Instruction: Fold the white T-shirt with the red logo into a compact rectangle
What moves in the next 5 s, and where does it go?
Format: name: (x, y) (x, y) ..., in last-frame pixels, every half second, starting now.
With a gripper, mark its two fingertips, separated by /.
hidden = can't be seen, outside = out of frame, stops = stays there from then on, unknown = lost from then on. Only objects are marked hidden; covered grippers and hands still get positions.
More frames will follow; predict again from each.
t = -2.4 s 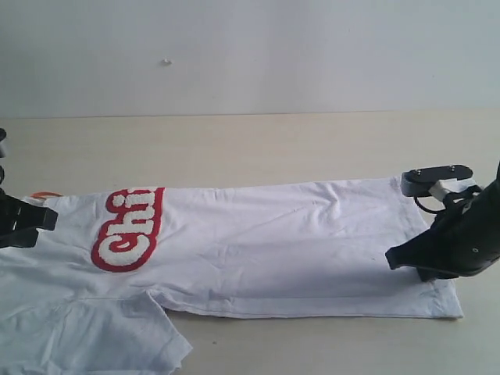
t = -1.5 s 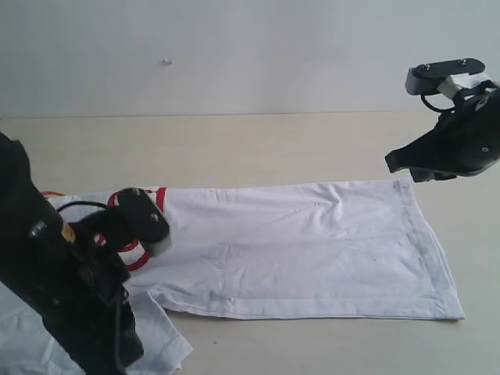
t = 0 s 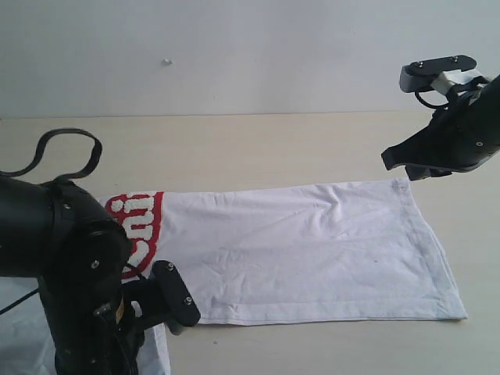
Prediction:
white T-shirt with red logo: (205, 264) (214, 260) (224, 256) (228, 254) stops
robot's left gripper: outside (127, 245)/(127, 251) (162, 218)/(158, 229) (133, 179)/(134, 207) (139, 242)/(139, 243) (133, 250)/(133, 251) (134, 204)/(134, 204) (68, 205)/(69, 205) (52, 285)/(52, 285) (35, 295)/(35, 295) (46, 298)/(46, 298)
robot's right gripper: (409, 175)/(416, 174) (406, 175)/(413, 173) (406, 175)/(412, 173) (406, 173)/(412, 172) (406, 174)/(412, 172) (406, 173)/(412, 172) (406, 172)/(411, 171) (406, 172)/(411, 171) (404, 174)/(410, 173) (395, 175)/(401, 174) (395, 175)/(401, 174)

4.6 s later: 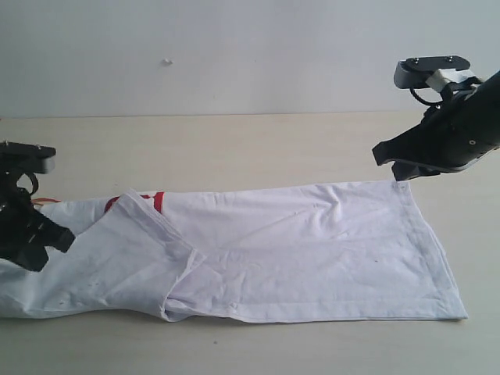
white T-shirt with red logo: (228, 255) (228, 255) (228, 255) (228, 255) (228, 255) (227, 254) (225, 251) (225, 248) (248, 245) (304, 247) (332, 250)
robot's left gripper: (43, 266)/(43, 266) (43, 294)/(44, 294) outside outside/(7, 229) outside/(12, 248) (1, 267)/(14, 259) outside/(3, 233) (12, 206)/(17, 203) (121, 162)/(126, 160) (297, 170)/(302, 169) (347, 196)/(393, 196)
robot's right gripper: (395, 175)/(401, 174) (395, 175)/(401, 174) (395, 174)/(400, 174) (394, 173)/(400, 172) (394, 174)/(400, 173) (393, 174)/(399, 173) (379, 162)/(388, 161) (373, 145)/(383, 145) (387, 106)/(398, 107) (455, 21)/(479, 24) (450, 36)/(483, 40)

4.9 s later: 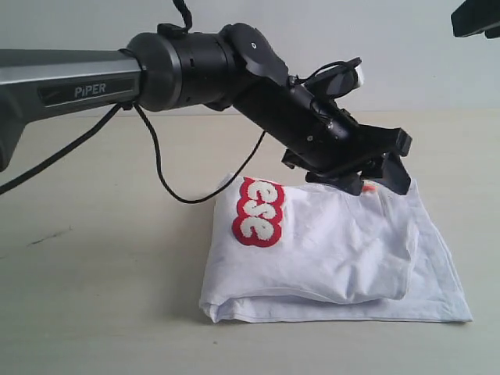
robot's left gripper: (362, 190)/(410, 189) (268, 163)/(291, 168) (115, 139)/(116, 140) outside outside stops
robot's right gripper: (452, 26)/(485, 29) (437, 138)/(469, 139) (443, 132)/(476, 134) (438, 99)/(470, 102) (455, 93)/(455, 93) (459, 93)/(459, 93) stops

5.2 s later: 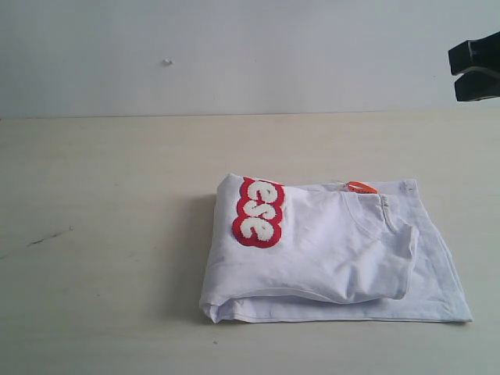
white T-shirt with red logo: (332, 250) (332, 250) (332, 250) (332, 250) (332, 250) (332, 250) (332, 250) (332, 250) (330, 251) (349, 245) (395, 236)
robot's right gripper: (459, 93)/(460, 93) (459, 93)/(460, 93) (459, 93)/(460, 93) (460, 93)/(460, 93) (456, 81)/(456, 81) (399, 210)/(429, 214) (392, 242)/(422, 246) (399, 235)/(414, 237) (387, 244)/(416, 249) (401, 210)/(407, 210) outside

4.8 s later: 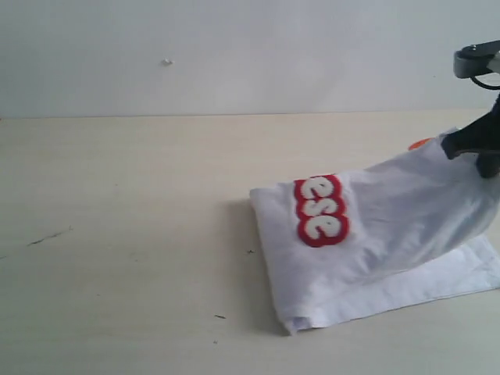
white T-shirt with red logo: (380, 236) (417, 237) (417, 238) (403, 241) (333, 248) (281, 252) (282, 251) (287, 246) (289, 245) (290, 244) (291, 239)
robot's right gripper: (487, 172)/(494, 170) outside (467, 193)/(486, 190) (404, 264)/(404, 264) (296, 271)/(296, 271) (238, 241)/(249, 238) (359, 235)/(359, 235) (352, 217)/(363, 213) (371, 210)/(406, 202) (355, 226)/(384, 220) (357, 169)/(360, 168)

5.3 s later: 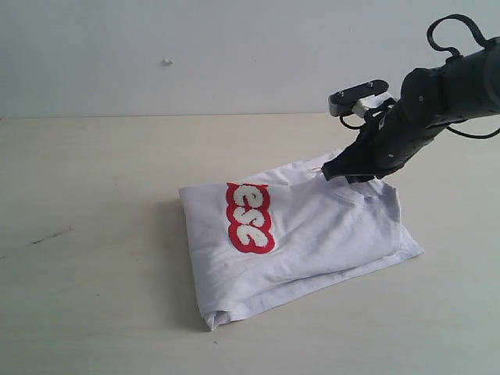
white T-shirt with red logo: (291, 235) (290, 235) (289, 235) (281, 241) (278, 245) (284, 246) stops
robot's right gripper: (346, 177)/(365, 171) (367, 170)/(381, 167) (372, 224)/(372, 224) (354, 246)/(355, 246) (378, 241)/(379, 241) (395, 231)/(395, 230) (347, 227)/(348, 227) (315, 275)/(316, 275) (303, 175)/(303, 175) (358, 82)/(359, 82) outside

